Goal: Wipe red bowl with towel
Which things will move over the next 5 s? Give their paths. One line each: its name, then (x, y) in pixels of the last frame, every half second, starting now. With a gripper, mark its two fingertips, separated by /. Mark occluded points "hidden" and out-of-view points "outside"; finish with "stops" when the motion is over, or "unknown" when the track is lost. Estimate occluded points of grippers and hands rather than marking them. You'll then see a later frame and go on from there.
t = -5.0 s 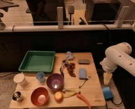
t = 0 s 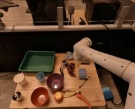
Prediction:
robot's right gripper: (76, 67)/(72, 54) (76, 66)/(72, 53) (75, 65)/(71, 53) (75, 64)/(71, 53) (75, 64)/(71, 52) (75, 63)/(70, 52) (75, 64)/(70, 53) (75, 63)/(70, 53) stops

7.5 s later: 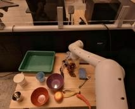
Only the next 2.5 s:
robot's right gripper: (76, 66)/(69, 57) (76, 63)/(69, 54) (76, 61)/(69, 52) (73, 61)/(67, 52) (71, 60)/(66, 53) (69, 57)/(68, 55)

